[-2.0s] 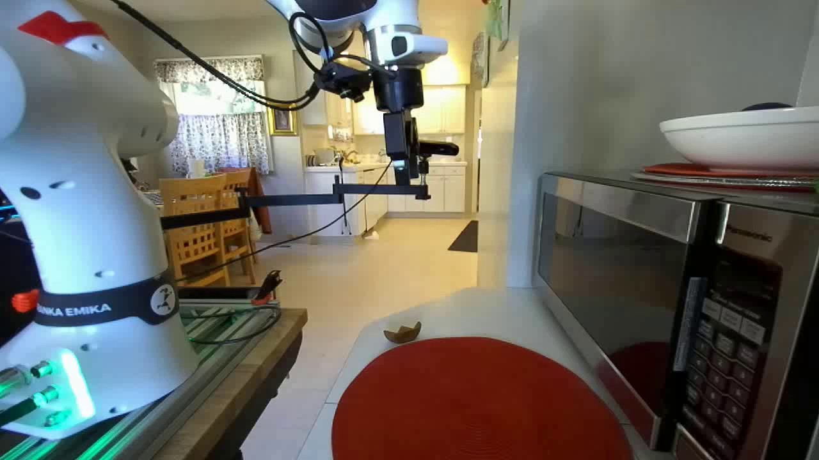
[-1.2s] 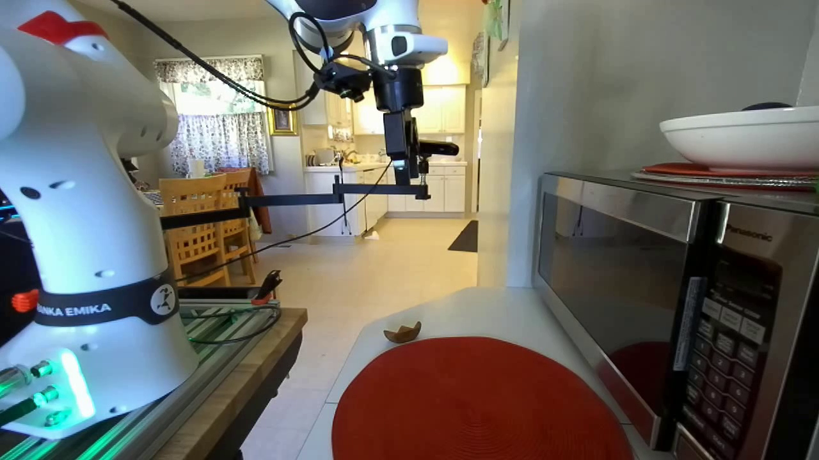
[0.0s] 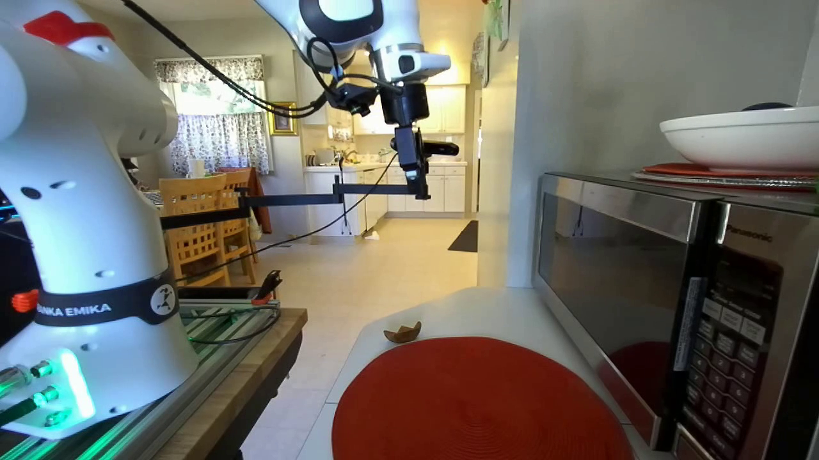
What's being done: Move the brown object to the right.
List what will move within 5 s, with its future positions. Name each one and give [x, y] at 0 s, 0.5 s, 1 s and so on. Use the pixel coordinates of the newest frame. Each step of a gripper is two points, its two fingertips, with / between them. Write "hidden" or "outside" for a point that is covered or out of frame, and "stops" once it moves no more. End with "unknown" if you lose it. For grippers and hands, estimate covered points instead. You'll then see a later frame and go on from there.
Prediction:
gripper: [418, 193]/[422, 186] [415, 236]/[415, 223] [416, 257]/[413, 241] [409, 270]/[397, 256] [393, 289]/[375, 276] [402, 304]/[383, 292] [415, 316]/[397, 302] [421, 323]/[404, 308] [419, 328]/[402, 312] [414, 334]/[398, 317] [409, 339]/[397, 325]

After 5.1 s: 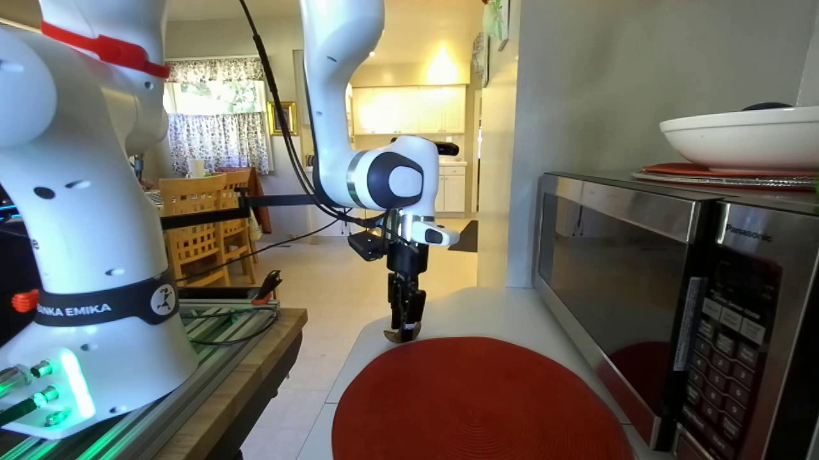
brown shell piece: [403, 333] [404, 332] [405, 320] [406, 306] [407, 293] [405, 349] [402, 405] [401, 450] hidden hidden hidden
gripper: [408, 340]/[398, 329] [405, 339]/[400, 334] [414, 321]/[409, 315] [387, 318]/[381, 312] [411, 298]/[403, 293] [401, 306]/[392, 300] [394, 412]/[375, 396] outside/[399, 449] outside outside outside

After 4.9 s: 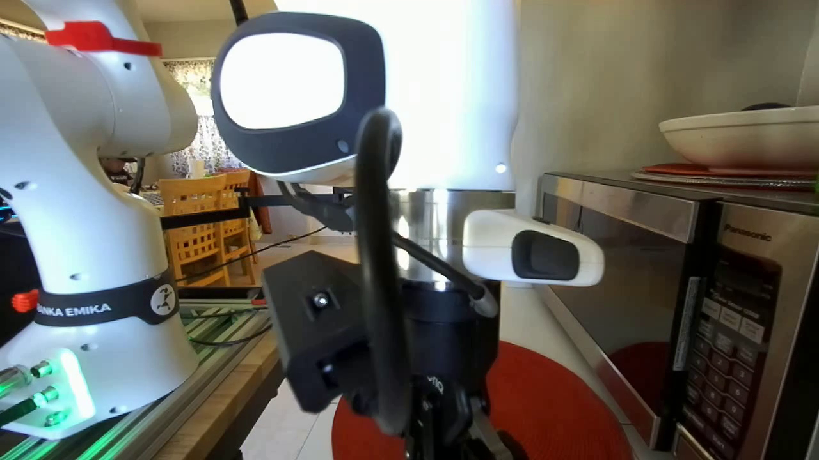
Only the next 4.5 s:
gripper: outside outside outside outside outside outside outside [523, 386]/[464, 331] [498, 259]/[457, 240] [488, 263]/[451, 243]

